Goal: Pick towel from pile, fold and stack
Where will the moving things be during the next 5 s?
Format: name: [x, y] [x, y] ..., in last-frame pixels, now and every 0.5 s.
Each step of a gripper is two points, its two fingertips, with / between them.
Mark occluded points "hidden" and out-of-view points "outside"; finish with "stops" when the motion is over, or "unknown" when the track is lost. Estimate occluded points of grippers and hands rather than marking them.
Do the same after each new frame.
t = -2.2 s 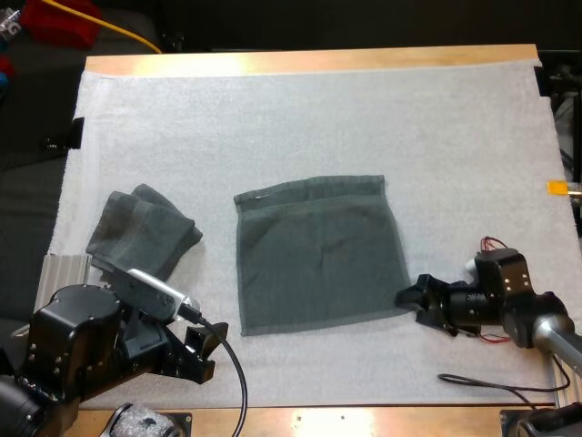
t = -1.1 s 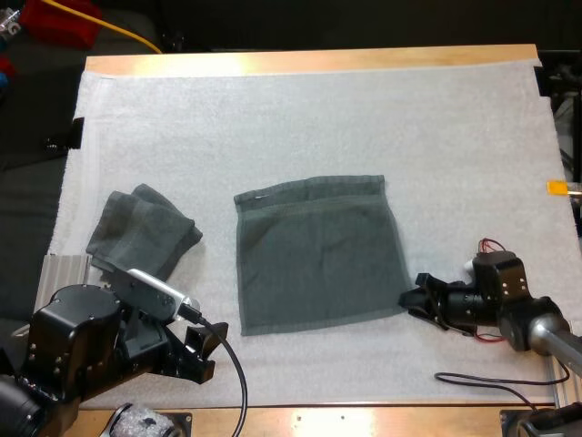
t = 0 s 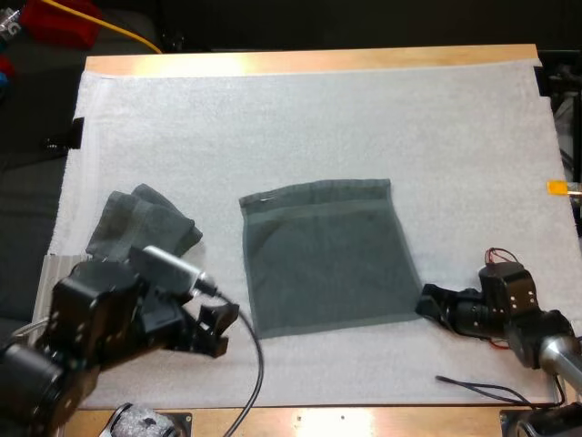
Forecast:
dark grey towel: [327, 259] [335, 263] [336, 264] [336, 264] [336, 264] [336, 264] [336, 264] [336, 265] [335, 268] stops
robot's left gripper: [199, 294]/[238, 305] [236, 291]/[272, 296] [253, 327]/[284, 326] [261, 332]/[292, 327] [271, 337]/[301, 330] [272, 339]/[302, 331] [285, 339]/[309, 332] [290, 335]/[291, 335] [286, 316]/[286, 316] [271, 334]/[271, 334] [278, 324]/[279, 324]
robot's right gripper: [426, 305]/[427, 306] [435, 309]/[437, 309] [436, 312]/[438, 312] [436, 312]/[438, 312] [436, 312]/[438, 312] [436, 312]/[438, 312] [436, 312]/[438, 313] [434, 313]/[436, 313] [443, 297]/[444, 296] [430, 315]/[432, 314] [415, 287]/[417, 287]

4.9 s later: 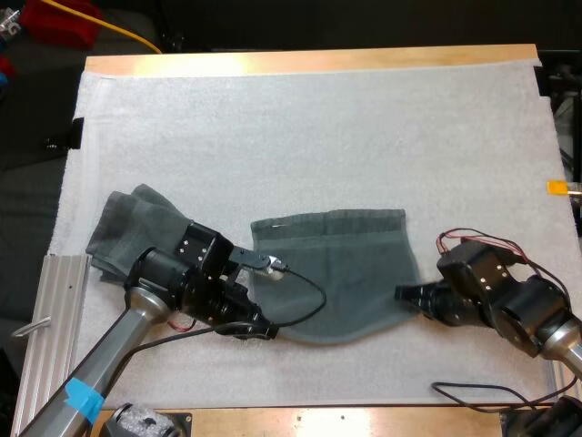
dark grey towel: [333, 275] [333, 261] [334, 255] [334, 252] stops
robot's left gripper: [274, 329]/[275, 330] [285, 288]/[286, 287] [290, 265]/[291, 265] [284, 250]/[285, 250] [280, 240]/[280, 240] [277, 240]/[278, 240] [274, 241]/[293, 229] [266, 216]/[286, 210] [230, 248]/[260, 245] [214, 277]/[245, 280] [215, 285]/[245, 288]
robot's right gripper: [422, 296]/[424, 296] [387, 263]/[388, 263] [392, 235]/[394, 236] [397, 219]/[398, 220] [404, 216]/[406, 217] [407, 213]/[408, 214] [381, 194]/[407, 206] [386, 196]/[417, 201] [405, 231]/[440, 229] [421, 255]/[459, 249] [440, 247]/[479, 241]

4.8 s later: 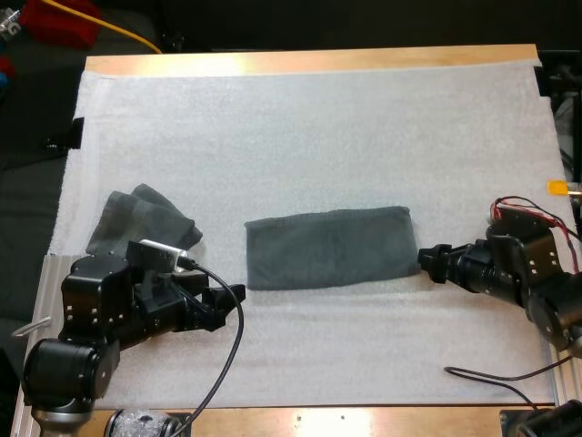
dark grey towel: [332, 249] [332, 249] [332, 249] [332, 249] [332, 249] [331, 249] [363, 249] [367, 254] [372, 258] [360, 256] [356, 258]
robot's left gripper: [213, 283]/[244, 286] [218, 288]/[247, 291] [220, 293]/[249, 295] [221, 293]/[249, 295] [221, 294]/[249, 295] [225, 296]/[252, 298] [225, 304]/[252, 305] [229, 306]/[254, 307] stops
robot's right gripper: [425, 256]/[463, 248] [455, 242]/[491, 241] [434, 237]/[460, 238] [413, 249]/[436, 250] [386, 252]/[409, 251] [395, 256]/[399, 257] [433, 254]/[434, 254] [469, 261]/[471, 260] [408, 256]/[409, 256] [364, 262]/[365, 262] [355, 267]/[356, 267]

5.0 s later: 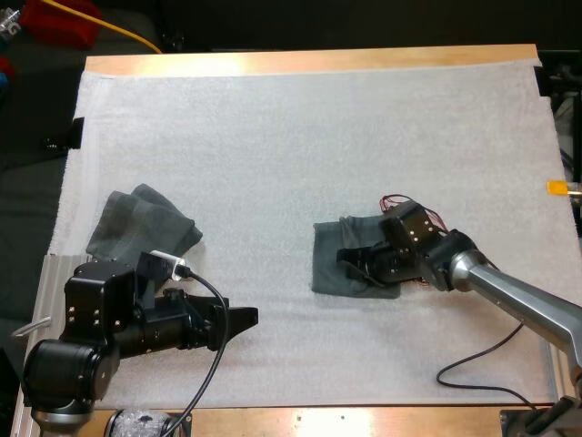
robot's left gripper: [232, 308]/[256, 310] [232, 307]/[256, 310] [232, 307]/[256, 310] [232, 307]/[256, 310] [232, 307]/[256, 311] [232, 300]/[256, 307] [239, 280]/[263, 284] [250, 254]/[275, 252] [294, 252]/[321, 248] [307, 253]/[334, 244] [312, 252]/[339, 239]
robot's right gripper: [355, 267]/[356, 267] [347, 263]/[349, 263] [312, 253]/[333, 250] [299, 266]/[322, 262] [314, 265]/[341, 257] [345, 274]/[374, 260] [361, 268]/[391, 251] [370, 269]/[401, 253] stops

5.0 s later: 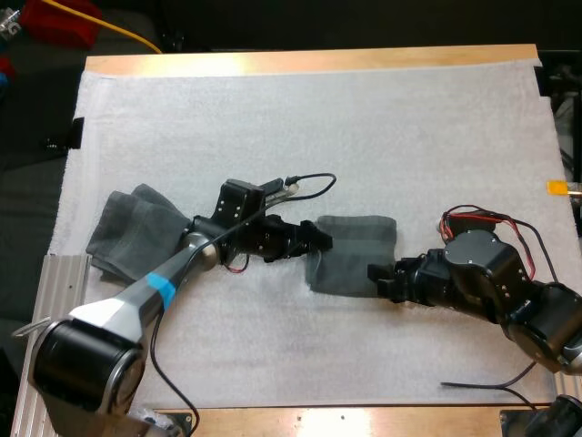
dark grey towel: [352, 256] [352, 256] [353, 257] [360, 258] [355, 250] [319, 210] [250, 182] [164, 194] [132, 204] [135, 213] [139, 220]
robot's left gripper: [312, 252]/[339, 239] [319, 258]/[347, 245] [337, 274]/[366, 260] [352, 278]/[364, 273] [358, 264]/[359, 263] [324, 215]/[325, 214] [250, 189]/[252, 188] [164, 193]/[165, 192] [130, 202]/[131, 201] [137, 210]/[138, 209] [140, 247]/[146, 241]
robot's right gripper: [371, 269]/[402, 252] [371, 269]/[402, 253] [372, 271]/[404, 255] [373, 272]/[405, 257] [373, 272]/[405, 257] [373, 272]/[405, 257] [373, 272]/[405, 257] [363, 260]/[393, 244] [360, 263]/[389, 247] stops

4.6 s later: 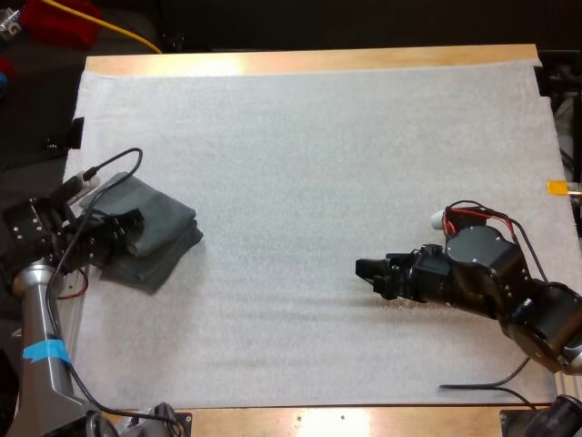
dark grey towel: [137, 215] [139, 221] [141, 228] stops
robot's left gripper: [139, 216]/[140, 215] [140, 256]/[149, 246] [118, 269]/[144, 247] [85, 240]/[119, 220] [123, 227]/[163, 222] [144, 225]/[186, 226] [142, 225]/[184, 227] [134, 238]/[178, 241] [114, 280]/[161, 285] [92, 340]/[143, 348] [100, 370]/[149, 378]
robot's right gripper: [359, 265]/[388, 248] [359, 265]/[388, 248] [359, 265]/[388, 248] [359, 265]/[388, 248] [359, 265]/[388, 248] [384, 249]/[416, 232] [491, 232]/[531, 228] [519, 242]/[562, 236] [531, 256]/[579, 248] [549, 292]/outside [553, 338]/outside

